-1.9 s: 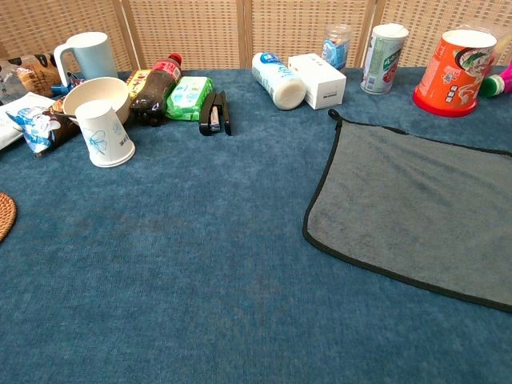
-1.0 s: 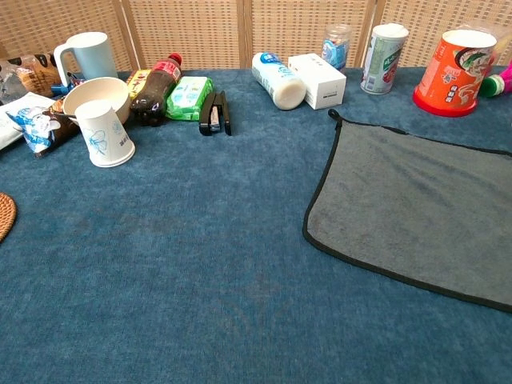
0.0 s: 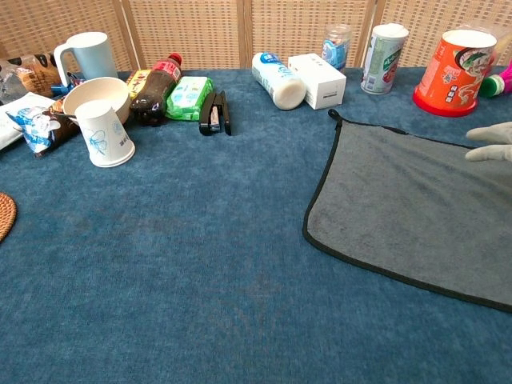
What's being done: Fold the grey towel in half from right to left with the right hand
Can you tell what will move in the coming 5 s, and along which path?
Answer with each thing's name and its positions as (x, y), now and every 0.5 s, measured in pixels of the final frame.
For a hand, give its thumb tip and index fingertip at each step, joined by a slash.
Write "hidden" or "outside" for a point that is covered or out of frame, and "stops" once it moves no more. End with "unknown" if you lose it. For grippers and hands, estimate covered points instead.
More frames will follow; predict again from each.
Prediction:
grey towel with blue underside: (426, 207) (426, 207) (426, 207) (426, 207) (425, 207) (425, 206) (425, 207) (424, 207) (423, 207) (415, 206) (404, 203)
right robot hand: (510, 222)/(466, 157) (510, 224)/(455, 158) (510, 229)/(451, 166) (510, 234)/(448, 175) (510, 230)/(452, 183) (510, 223)/(462, 190) (510, 219)/(475, 200) (510, 213)/(479, 204) (502, 207)/(470, 205) (472, 196)/(448, 197) (440, 181)/(422, 184)

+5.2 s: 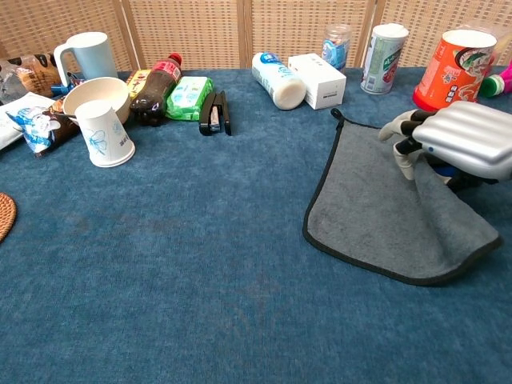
grey towel with blue underside: (399, 202) (388, 198) (381, 196) (377, 194) stops
right robot hand: (430, 175)/(412, 179) (405, 174)/(388, 177) (393, 173)/(380, 175) (381, 175)/(367, 176) (373, 176)/(356, 176) (366, 190)/(316, 111) (365, 176)/(314, 92) (394, 152)/(346, 73) (403, 140)/(371, 88) (402, 128)/(395, 102) (398, 125)/(404, 108)

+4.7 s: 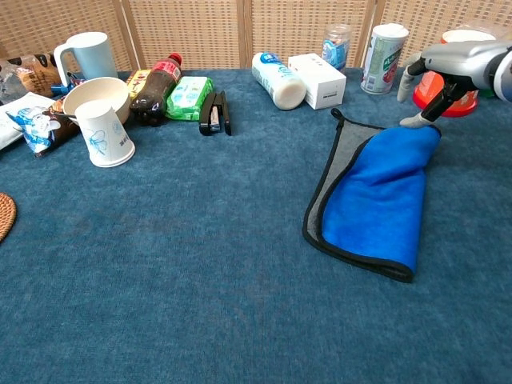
right robot hand: (400, 123)/(401, 102) (397, 127)/(406, 112) (396, 129)/(411, 120) (399, 130)/(416, 124) (399, 132)/(416, 126) (400, 129)/(410, 123) (397, 125)/(401, 120) (382, 119)/(386, 113) (373, 118)/(377, 110) (375, 126)/(367, 87) (387, 135)/(367, 64)

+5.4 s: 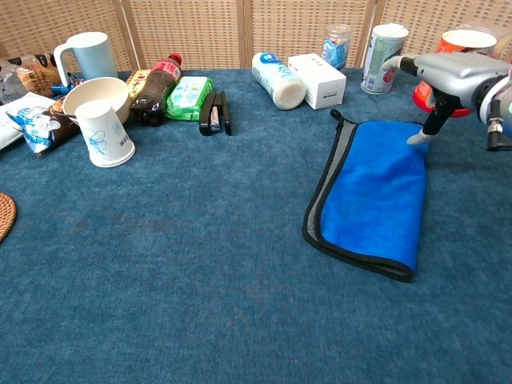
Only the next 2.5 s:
right robot hand: (407, 142)/(383, 68) (400, 154)/(378, 82) (405, 153)/(381, 81) (414, 166)/(380, 89) (453, 166)/(411, 80) (505, 150)/(462, 52)

